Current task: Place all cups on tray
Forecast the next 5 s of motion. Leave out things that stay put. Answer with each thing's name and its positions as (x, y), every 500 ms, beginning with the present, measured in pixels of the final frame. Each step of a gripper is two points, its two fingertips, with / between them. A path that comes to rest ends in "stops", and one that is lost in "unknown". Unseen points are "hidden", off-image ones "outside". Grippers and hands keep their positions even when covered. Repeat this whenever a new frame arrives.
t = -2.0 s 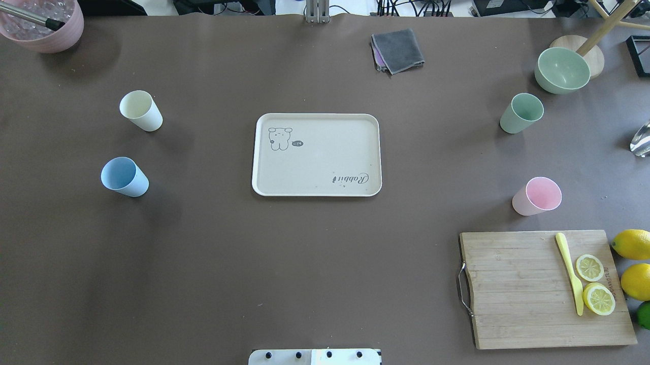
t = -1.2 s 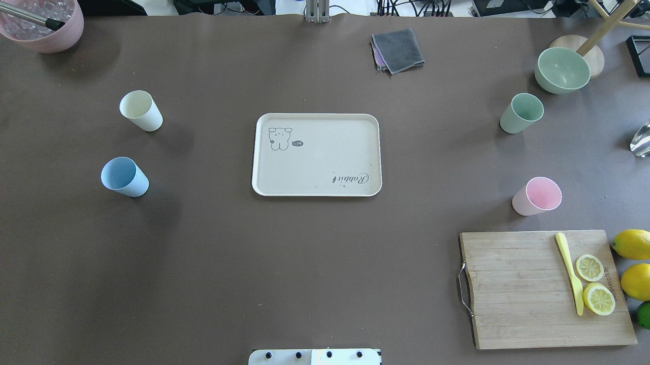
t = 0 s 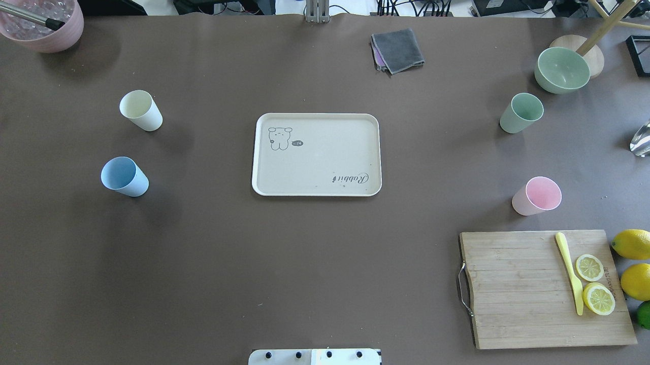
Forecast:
cream cup: (141, 111) (141, 111) (141, 111) (141, 111) (144, 111) (174, 99) (237, 101) (273, 117) stops
robot's left gripper: outside (14, 84)/(44, 91) (91, 93)/(120, 96) (108, 97)/(132, 100) (124, 108)/(137, 110) (153, 96)/(154, 96) (224, 102)/(225, 102) (259, 116)/(260, 116) (253, 117)/(271, 116) (180, 107)/(217, 108) (99, 141)/(136, 147)
robot's right gripper: outside (598, 105)/(639, 102) (570, 108)/(610, 106) (569, 109)/(609, 107) (569, 109)/(609, 107) stops

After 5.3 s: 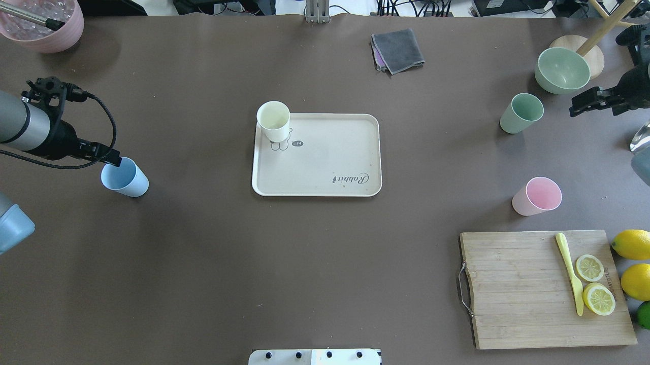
blue cup: (125, 176) (125, 176) (150, 171) (189, 162) (228, 154) (266, 158) (276, 167) stops
green cup: (522, 113) (522, 113) (522, 113) (522, 113) (522, 113) (522, 113) (522, 113) (522, 113) (522, 113) (512, 106) (495, 94)
robot's left gripper: (82, 154)/(118, 161) (82, 157)/(114, 166) (102, 167)/(115, 171) (134, 160)/(135, 160) (205, 143)/(206, 144) (253, 154)/(254, 154) (261, 159)/(270, 160) (189, 116)/(225, 122) (137, 103)/(173, 112) stops
robot's right gripper: (573, 113)/(613, 111) (572, 113)/(611, 111) (572, 113)/(611, 111) (572, 113)/(611, 112) (572, 114)/(611, 112) (572, 114)/(611, 112) (571, 113)/(610, 111) (551, 99)/(589, 98) (528, 104)/(563, 103) (528, 113)/(539, 112) (509, 97)/(510, 97)

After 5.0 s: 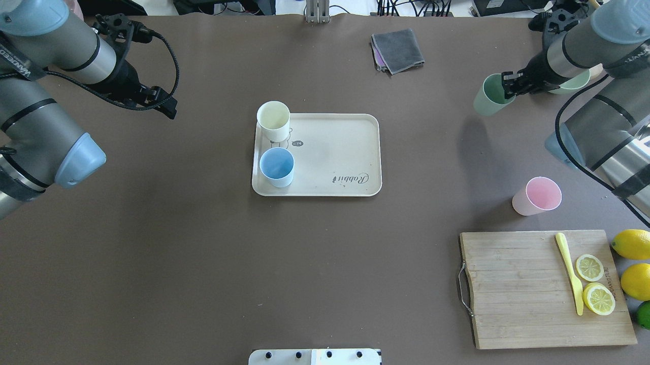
green cup: (495, 93) (418, 99) (376, 114) (365, 122) stops
pink cup: (537, 196) hidden (537, 196) (537, 196) (537, 196) (537, 196) (537, 196) (537, 196) (530, 192) (479, 168) (408, 150)
robot's right gripper: (506, 96)/(508, 96) (419, 105)/(420, 105) (380, 121)/(382, 122) (366, 107)/(392, 113) (447, 113)/(484, 117) (540, 149)/(579, 148) (541, 176)/(581, 173) (538, 193)/(575, 188) (539, 191)/(553, 189) (503, 166)/(505, 166) (421, 147)/(423, 147)

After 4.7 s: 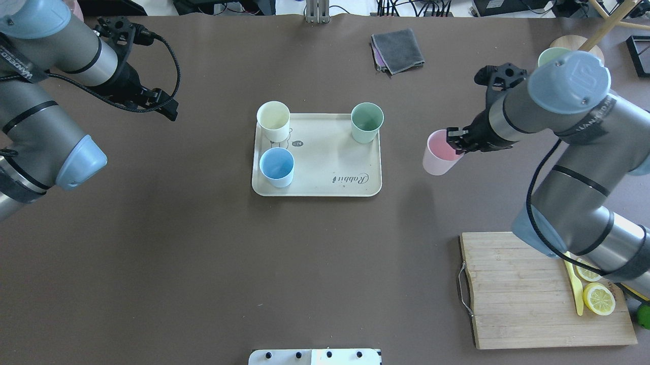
pink cup: (443, 151) (374, 148) (354, 156) stops
robot's left gripper: (137, 107)/(173, 116) (137, 108)/(173, 117) (136, 109)/(172, 118) (136, 109)/(172, 119) (134, 109)/(169, 117) (78, 97)/(115, 107) outside/(17, 112) outside outside outside outside
robot's right gripper: (463, 152)/(465, 152) (389, 147)/(390, 147) (369, 152)/(371, 152) (356, 152)/(380, 156) (354, 144)/(393, 149) (434, 134)/(473, 133) (555, 147)/(599, 147) outside outside outside outside

